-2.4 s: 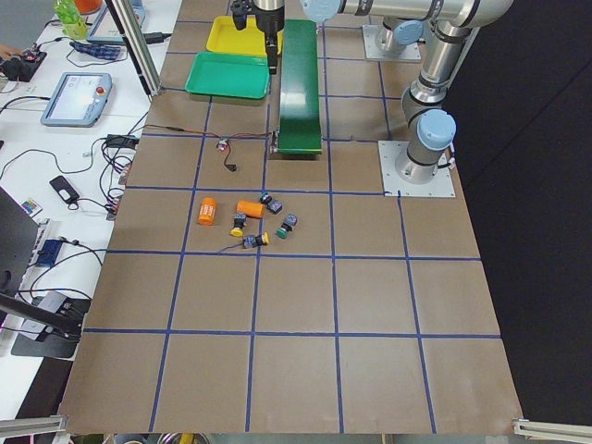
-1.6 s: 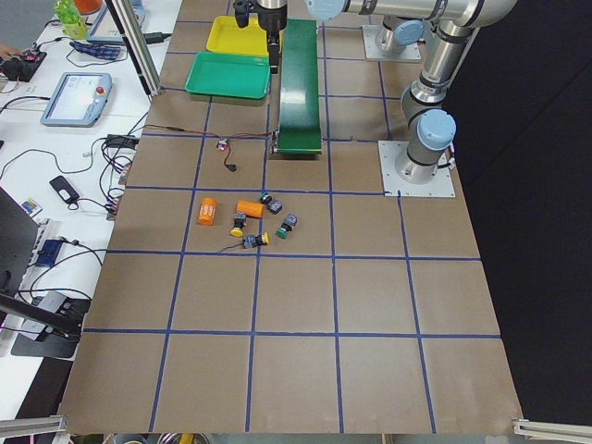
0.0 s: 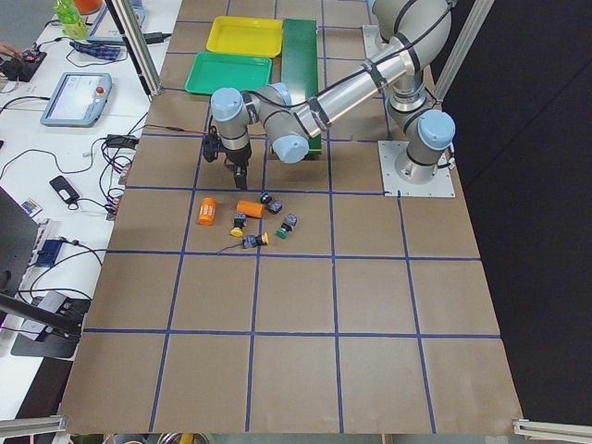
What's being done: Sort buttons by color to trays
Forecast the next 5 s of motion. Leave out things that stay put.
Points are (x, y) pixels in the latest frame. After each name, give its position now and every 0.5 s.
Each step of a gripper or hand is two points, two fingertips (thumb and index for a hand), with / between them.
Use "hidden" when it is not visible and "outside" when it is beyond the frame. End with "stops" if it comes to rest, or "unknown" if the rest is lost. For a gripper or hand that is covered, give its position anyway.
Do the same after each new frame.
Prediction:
plain orange cylinder: (250, 209) (250, 209) (250, 208) (252, 202) (260, 172) (267, 141) (281, 128) (300, 124) (297, 127) hidden hidden
robot's left gripper: (245, 188)/(246, 167) (247, 209)/(250, 187) (248, 217)/(252, 195) (248, 217)/(252, 200) (246, 206)/(248, 194) (252, 151)/(258, 141) (287, 128)/(296, 120) (296, 127)/(307, 121) (287, 125)/(307, 117) (273, 137)/(295, 126) (270, 192)/(286, 173)

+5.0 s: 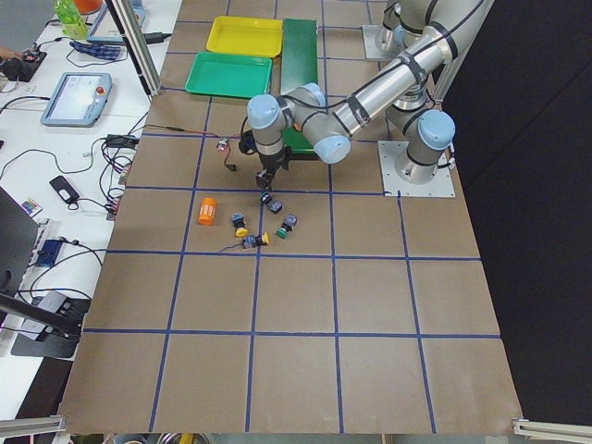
plain orange cylinder: hidden (300, 113) (300, 111) (300, 108) (300, 105) (300, 104) hidden hidden (300, 93) (300, 91) (300, 88)
green push button: (271, 203) (271, 203) (271, 203) (276, 183) (286, 141) (296, 122) (301, 127) (300, 124) hidden (299, 116) (299, 113)
robot's left gripper: (270, 188)/(286, 169) (272, 214)/(284, 194) (269, 216)/(281, 198) (272, 200)/(278, 191) (278, 141)/(286, 135) (296, 127)/(305, 124) (294, 133)/(308, 129) (281, 143)/(303, 136) (282, 196)/(299, 180) (280, 224)/(292, 203) (282, 234)/(293, 212)

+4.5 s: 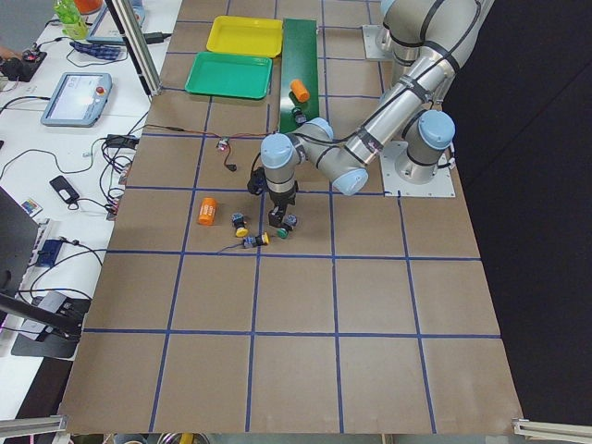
plain orange cylinder: (300, 91) (300, 88) (300, 85) (300, 83) (300, 79) (300, 77) (300, 74) (300, 72) hidden hidden (300, 63)
green push button: (299, 116) (299, 113) (299, 110) (300, 108) (300, 105) hidden hidden hidden hidden (299, 90) (300, 87)
green push button: (287, 226) (287, 226) (287, 226) (285, 224) (278, 211) (284, 176) (291, 140) (294, 122) (295, 123) (295, 123) hidden
human hand: (16, 56)/(22, 57) (11, 57)/(17, 59) (7, 58)/(11, 61) (5, 59)/(9, 62) (16, 56)/(22, 57) stops
robot's left gripper: (280, 226)/(292, 204) (283, 234)/(293, 213) (287, 236)/(297, 214) (286, 237)/(296, 215) (279, 218)/(287, 200) (275, 161)/(278, 144) (291, 131)/(291, 115) (301, 130)/(299, 112) (292, 131)/(290, 111) (266, 162)/(267, 140) (254, 209)/(257, 185)
robot's right gripper: outside outside (308, 3)/outside (312, 9)/outside (313, 21)/(313, 8) (310, 29)/(310, 16) (308, 30)/(305, 17) (309, 28)/(303, 16) (309, 28)/(303, 16) (311, 29)/(303, 16) (314, 27)/(299, 18)

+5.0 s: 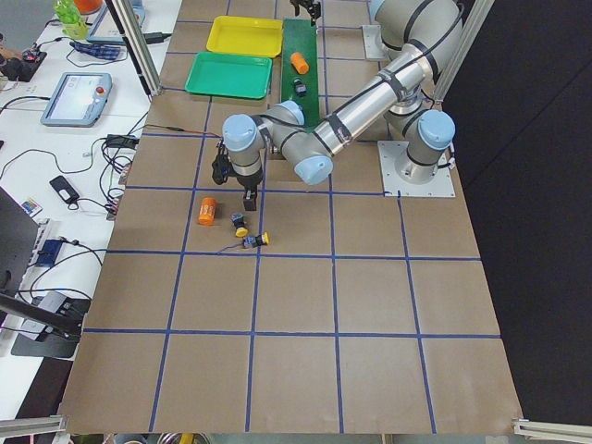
plain orange cylinder: (300, 63) (300, 60) (300, 58) (300, 55) (300, 52) (300, 50) (300, 47) (300, 45) (300, 43) stops
yellow push button: (255, 241) (255, 241) (255, 235) (255, 215) (254, 195) (266, 170) (281, 144) (293, 123) (294, 121) (294, 119) (294, 116)
robot's left gripper: (254, 206)/(257, 182) (252, 243)/(254, 218) (253, 251)/(254, 226) (254, 247)/(255, 234) (252, 215)/(253, 206) (267, 148)/(268, 141) (286, 127)/(287, 120) (292, 130)/(292, 123) (288, 131)/(289, 113) (264, 155)/(266, 134) (242, 199)/(243, 176)
robot's right gripper: (313, 27)/(300, 17) (316, 24)/(297, 20) (316, 22)/(296, 23) (316, 23)/(296, 25) (316, 23)/(296, 25) (317, 25)/(297, 25) (317, 28)/(297, 28) stops

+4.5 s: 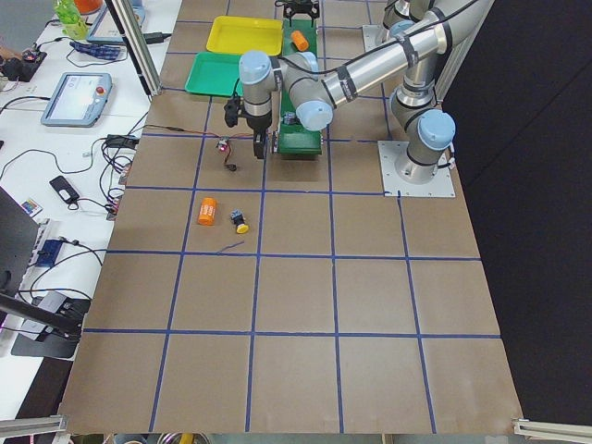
plain orange cylinder: (300, 41) (299, 38) (299, 36) (299, 34) (299, 32) (299, 30) (298, 28) (298, 26) (297, 24) (294, 21) (292, 19)
green push button: hidden hidden hidden (300, 55) (300, 52) (300, 49) (295, 47) (290, 44) (280, 48) (266, 56) (252, 64)
yellow push button: (294, 118) (294, 115) (294, 113) (294, 110) (295, 106) (295, 103) (295, 100) (295, 96) hidden hidden hidden
yellow push button: (240, 222) (240, 222) (240, 222) (240, 222) (240, 222) (240, 222) (239, 222) (239, 221) (249, 201) (266, 168) (283, 135)
robot's left gripper: (262, 157)/(264, 136) (241, 201)/(241, 178) (236, 222)/(233, 199) (241, 232)/(237, 208) (240, 232)/(235, 208) (240, 231)/(235, 208) (243, 231)/(238, 208) (243, 231)/(239, 211) (243, 212)/(239, 192) (261, 149)/(260, 131) (291, 133)/(291, 115)
robot's right gripper: (313, 28)/(293, 27) (313, 29)/(293, 29) (313, 33)/(293, 34) (312, 36)/(293, 37) (309, 43)/(289, 44) (308, 46)/(289, 47) (303, 49)/(291, 49) (298, 48)/(290, 48) (275, 44)/(267, 43) (254, 50)/(246, 49) (258, 52)/(244, 51)

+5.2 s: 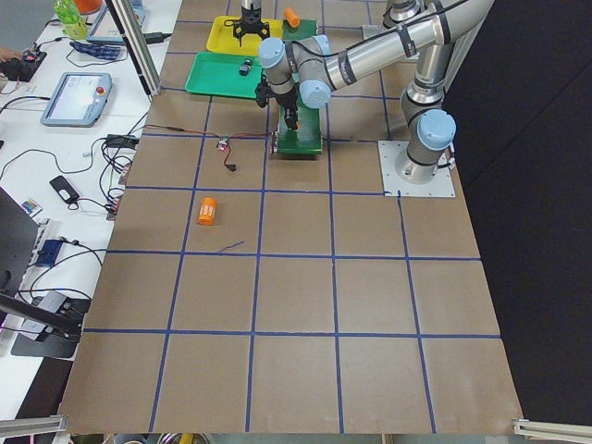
plain orange cylinder: (291, 18) (286, 16) (282, 14) (277, 12) stops
green push button: hidden hidden hidden (296, 50) (296, 48) (296, 45) (296, 43) (297, 41) (292, 38) (275, 40) (257, 51)
yellow push button: hidden hidden hidden (295, 76) (295, 74) (295, 71) (295, 68) (295, 66) (295, 63) (295, 60) (295, 57)
yellow push button: (291, 119) hidden hidden hidden (293, 112) (294, 109) (294, 106) (294, 103) (294, 99) (294, 96) (294, 93)
robot's left gripper: (296, 129)/(296, 112) (293, 128)/(294, 110) (277, 138)/(279, 118) (236, 180)/(239, 159) (198, 211)/(205, 189) (198, 221)/(204, 198) (201, 216)/(205, 192) (202, 219)/(205, 195) (203, 219)/(206, 195) (206, 219)/(209, 196) (210, 220)/(213, 198)
robot's right gripper: (263, 49)/(243, 48) (283, 36)/(263, 35) (307, 33)/(287, 32) (311, 34)/(292, 34) (311, 34)/(292, 33) (311, 35)/(292, 35) (311, 37)/(293, 36) (311, 38)/(294, 37) (305, 38)/(296, 37) (280, 41)/(271, 40) (262, 52)/(253, 50)

